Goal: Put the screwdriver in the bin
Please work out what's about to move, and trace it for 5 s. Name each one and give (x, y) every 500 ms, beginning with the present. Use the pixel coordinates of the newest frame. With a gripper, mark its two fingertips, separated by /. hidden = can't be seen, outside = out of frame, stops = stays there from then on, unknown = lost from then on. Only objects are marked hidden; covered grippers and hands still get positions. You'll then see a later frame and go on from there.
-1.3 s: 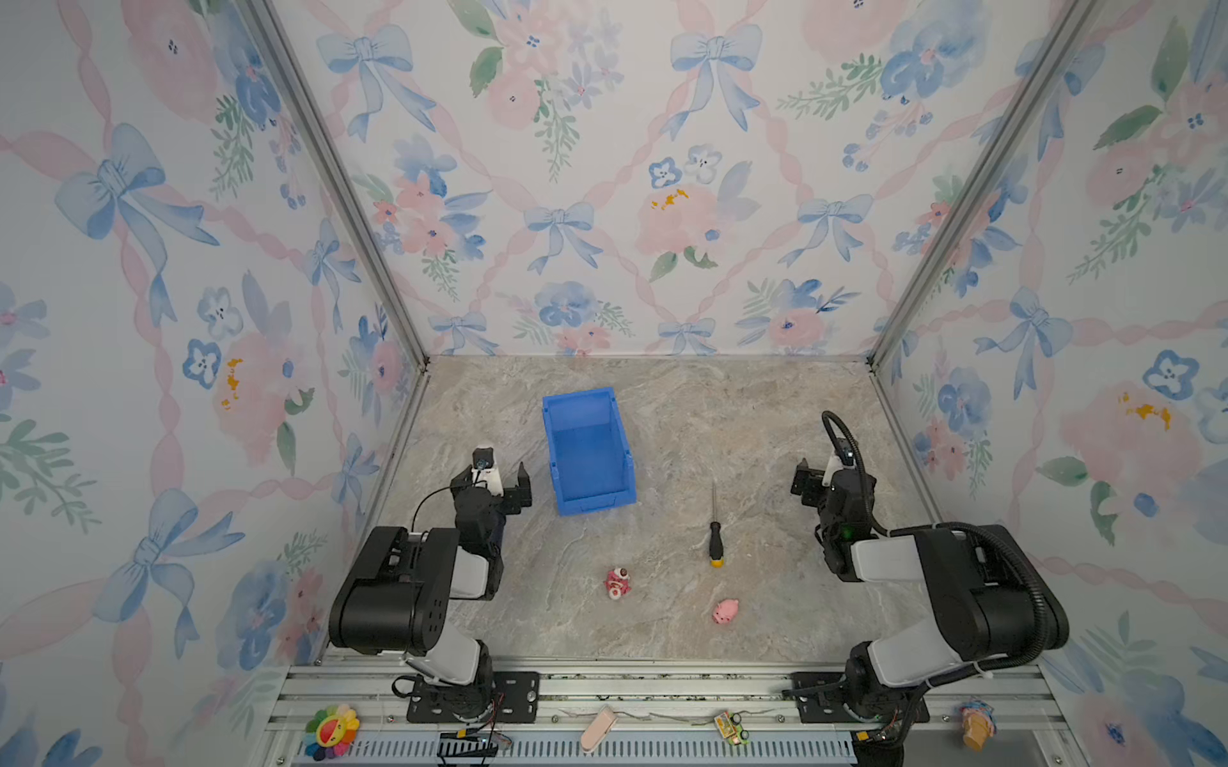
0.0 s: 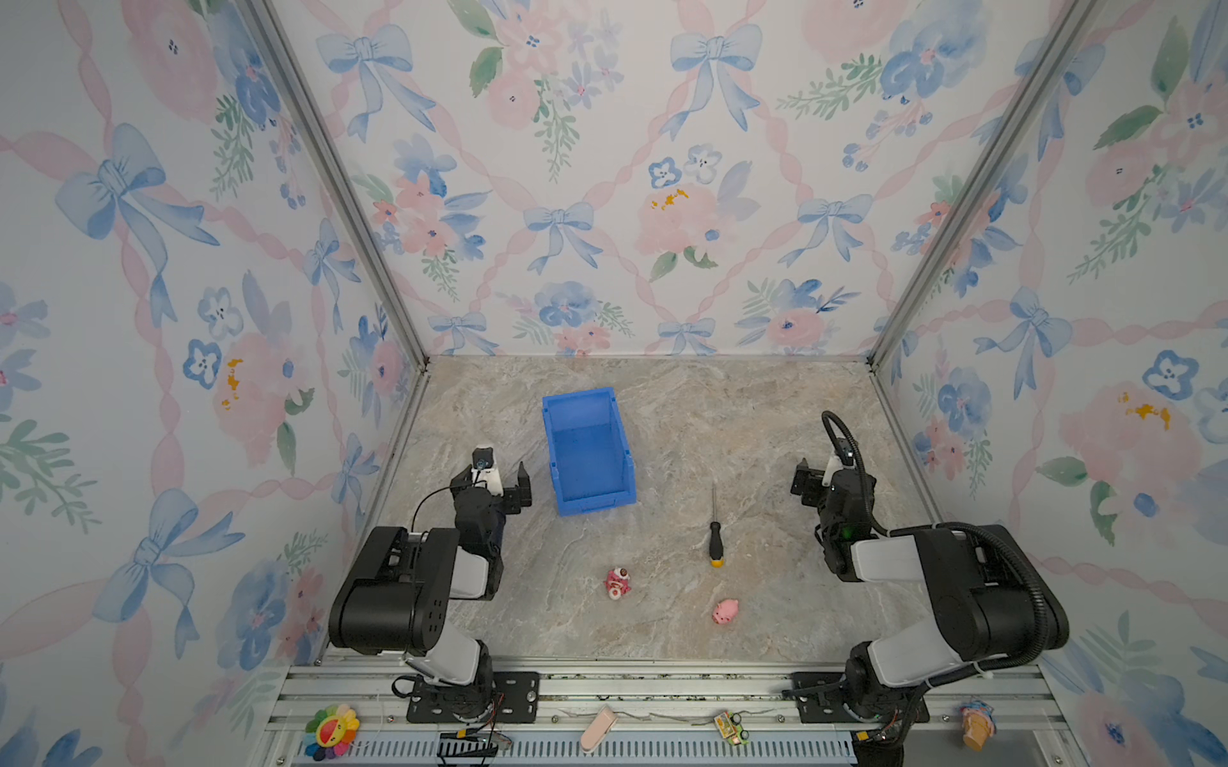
black and yellow screwdriver: (716, 527) (716, 527) (716, 527) (716, 527) (716, 527) (716, 527) (716, 527) (715, 527) (711, 528) (698, 521) (635, 466)
left gripper: (470, 464)/(522, 462) (470, 464)/(522, 462) (470, 464)/(522, 462) (470, 462)/(522, 460) (473, 454)/(524, 451) (483, 448)/(529, 447) (503, 463)/(544, 463) stops
right gripper: (802, 458)/(850, 458) (802, 458)/(850, 458) (802, 458)/(850, 458) (799, 456)/(847, 456) (785, 444)/(833, 444) (732, 444)/(780, 442) (698, 519)/(742, 513) (690, 538)/(730, 533) (702, 542)/(719, 540) (692, 537)/(709, 533) (635, 484)/(650, 479)

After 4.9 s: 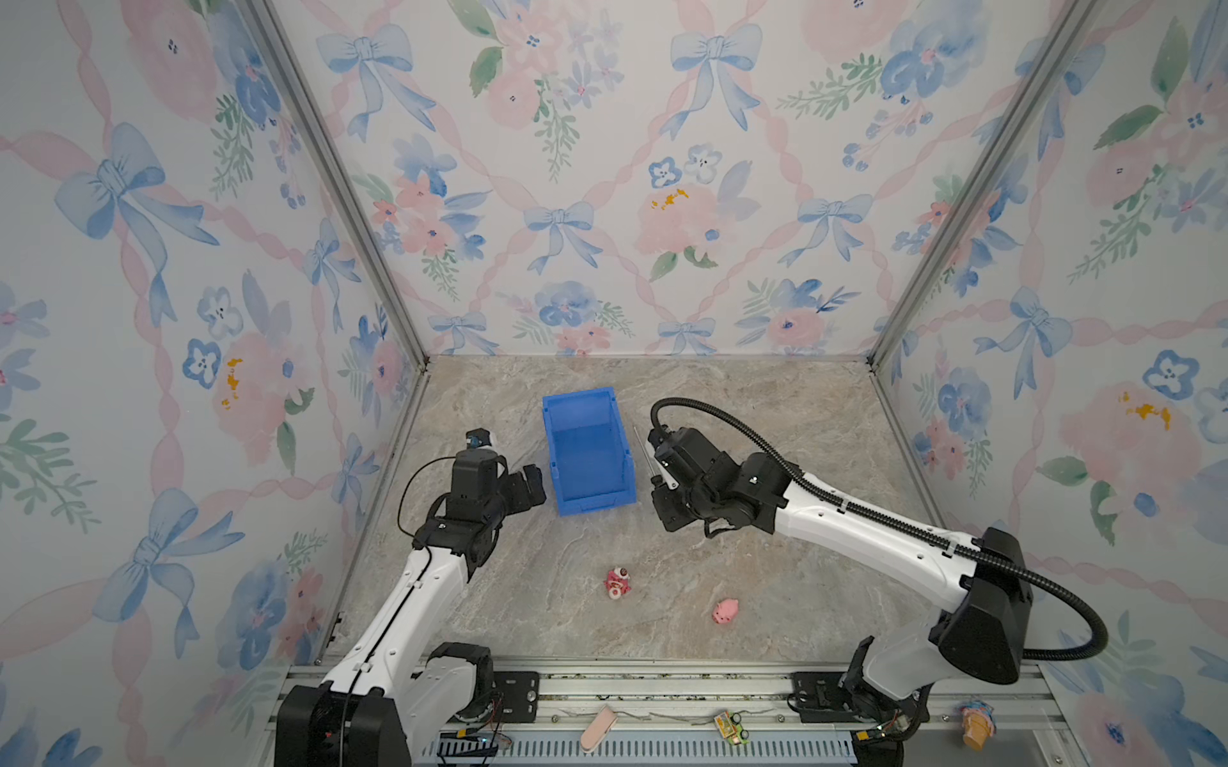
black and yellow screwdriver: (660, 481) (599, 460) (583, 459) (575, 459) (570, 467) stops
left gripper: (495, 466)/(537, 466) (494, 467)/(536, 467) (492, 471)/(534, 471) (490, 474)/(532, 473) (488, 474)/(530, 472) (473, 478)/(517, 475) (462, 491)/(513, 487) (461, 501)/(517, 499) (462, 501)/(517, 498) (467, 486)/(521, 481) (474, 471)/(528, 468)
right gripper: (658, 499)/(673, 495) (597, 476)/(612, 471) (580, 473)/(595, 469) (570, 469)/(588, 465) (563, 470)/(587, 466) (578, 458)/(618, 452) (711, 469)/(755, 466) (817, 495)/(868, 497) (808, 509)/(862, 509) (792, 483)/(843, 483) (785, 465)/(835, 465)

